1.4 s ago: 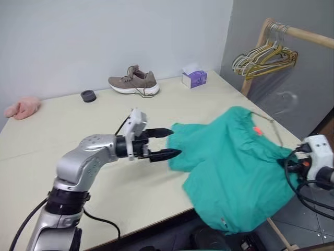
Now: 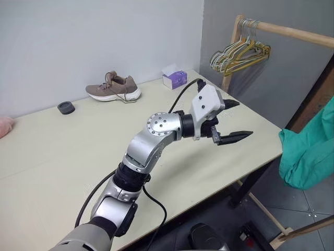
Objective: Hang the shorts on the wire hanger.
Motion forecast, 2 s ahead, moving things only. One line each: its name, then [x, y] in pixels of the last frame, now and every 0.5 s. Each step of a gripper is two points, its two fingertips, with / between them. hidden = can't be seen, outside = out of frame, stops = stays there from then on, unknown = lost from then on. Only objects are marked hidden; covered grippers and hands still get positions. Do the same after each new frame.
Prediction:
green shorts: [312, 149] [312, 150] [307, 147] [313, 172] [327, 214]
left gripper: [240, 104]/[254, 132] [244, 104]/[258, 132] [220, 101]/[235, 125] [152, 110]/[174, 122] [93, 132]/[126, 133]
right gripper: outside outside outside [263, 113]/[279, 98] [208, 123]/[223, 112]

